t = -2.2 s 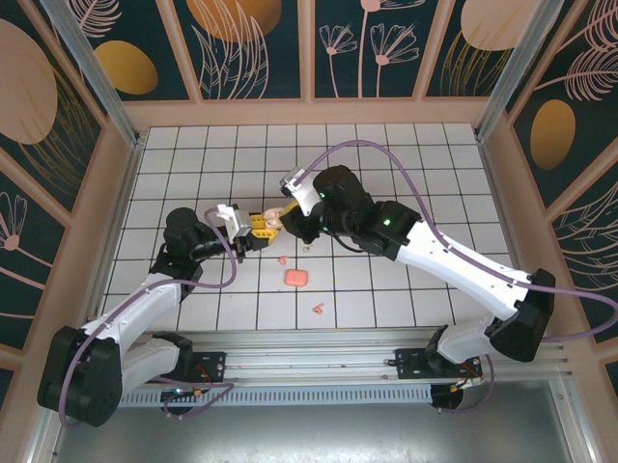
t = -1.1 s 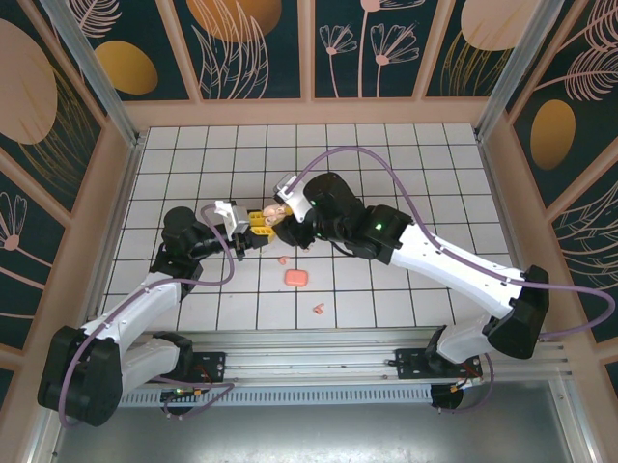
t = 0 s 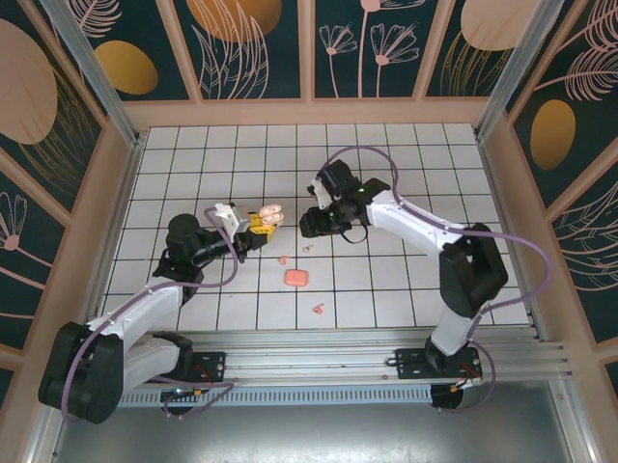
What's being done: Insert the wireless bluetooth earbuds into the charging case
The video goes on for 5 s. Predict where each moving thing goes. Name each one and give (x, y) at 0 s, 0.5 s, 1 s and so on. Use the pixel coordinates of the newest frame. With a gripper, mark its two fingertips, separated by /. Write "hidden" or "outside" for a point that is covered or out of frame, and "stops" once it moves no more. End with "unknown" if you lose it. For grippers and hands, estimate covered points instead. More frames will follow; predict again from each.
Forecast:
robot's right gripper: (305, 232)/(318, 230) (300, 239)/(312, 238) (299, 243)/(310, 242) (302, 253)/(311, 251) (300, 241)/(310, 238) (297, 250)/(307, 245) (302, 252)/(309, 248) (304, 251)/(309, 248) (309, 247)/(314, 246) (305, 222)/(310, 222) (299, 203)/(303, 204)

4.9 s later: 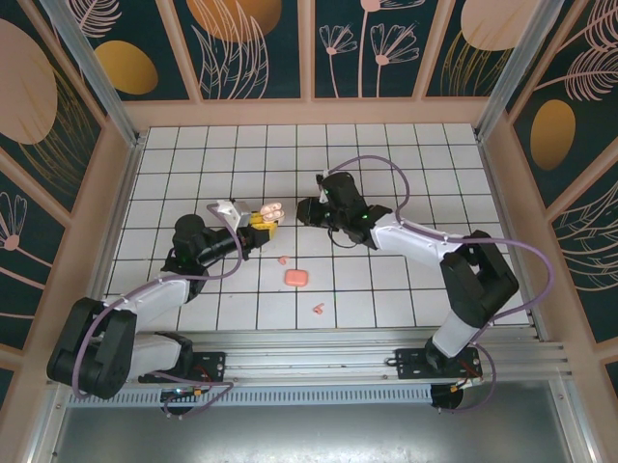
pale pink open charging case: (272, 212) (272, 212) (272, 213) (270, 213) (269, 214) (269, 215) (270, 218) (271, 219) (271, 221) stops
robot's left gripper: (272, 219)/(275, 223) (272, 218)/(275, 222) (273, 220)/(275, 224) (272, 219)/(275, 223) (271, 218)/(274, 222) (271, 218)/(274, 222) (272, 222)/(275, 227) (273, 224)/(275, 229) (272, 225)/(275, 230) (272, 229)/(275, 234) (273, 232)/(275, 237)
robot's right gripper: (299, 210)/(304, 211) (295, 191)/(299, 191) (274, 193)/(278, 191) (267, 200)/(271, 198) (263, 206)/(267, 203) (262, 208)/(265, 206) (262, 214)/(266, 211) (267, 218)/(271, 215) (265, 219)/(269, 215) (266, 224)/(269, 220) (265, 227)/(268, 222)

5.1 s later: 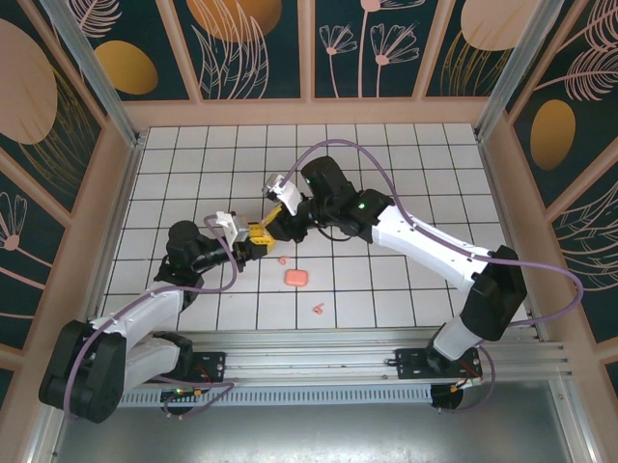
robot's right gripper: (266, 228)/(268, 222) (269, 231)/(271, 224) (269, 232)/(271, 221) (268, 225)/(271, 210) (276, 212)/(282, 197) (289, 223)/(293, 216) (280, 228)/(283, 224) (281, 231)/(284, 228) (290, 229)/(294, 224) (289, 244)/(293, 241) (283, 239)/(287, 237)

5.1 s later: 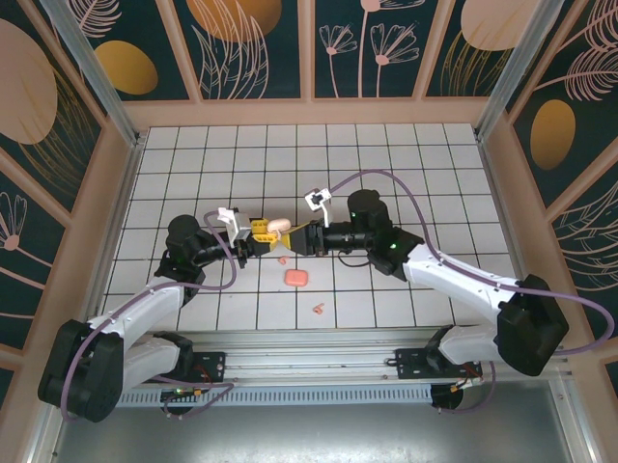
robot's right gripper: (282, 240)/(286, 237) (279, 239)/(283, 237) (279, 237)/(282, 235) (280, 232)/(282, 231) (280, 223)/(283, 222) (278, 221)/(282, 219) (274, 224)/(281, 221) (272, 228)/(280, 222) (273, 229)/(280, 223) (275, 226)/(279, 223) (279, 225)/(281, 224)

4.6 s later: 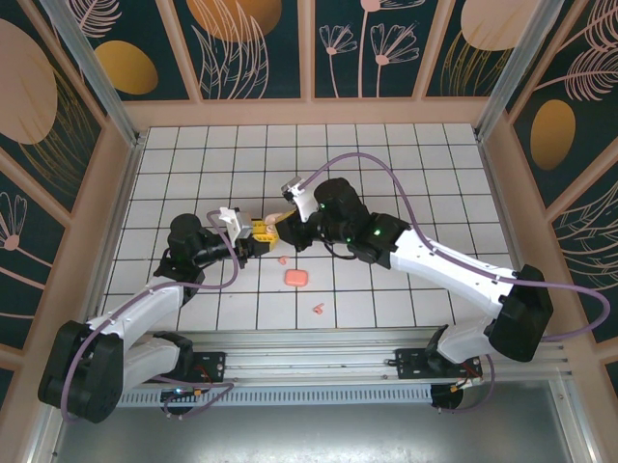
pale pink earbud: hidden (280, 226) (281, 225) (281, 224) (281, 224) (280, 225) hidden (280, 222) (286, 216) (314, 224) (340, 259)
robot's right gripper: (276, 225)/(279, 223) (280, 225)/(282, 223) (281, 225)/(282, 224) (284, 222)/(284, 221) (288, 220)/(290, 218) (279, 227)/(287, 222) (277, 226)/(285, 221) (280, 223)/(281, 222) (287, 218)/(287, 218) (318, 220)/(318, 220) (348, 262)/(349, 262)

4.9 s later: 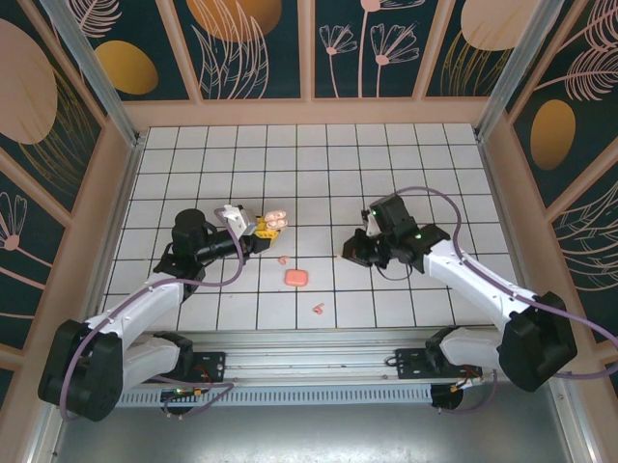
pale pink earbud: (340, 257) (341, 265) (343, 272) (344, 279) (344, 279) hidden hidden hidden hidden (299, 222) (283, 214)
robot's right gripper: (343, 255)/(344, 255) (354, 271)/(355, 272) (352, 282)/(356, 284) (348, 237)/(360, 235) (350, 278)/(347, 264) (346, 282)/(340, 272) (345, 286)/(341, 278) (342, 281)/(340, 278) (322, 253)/(322, 251) (302, 216)/(302, 213) (284, 207)/(284, 205)

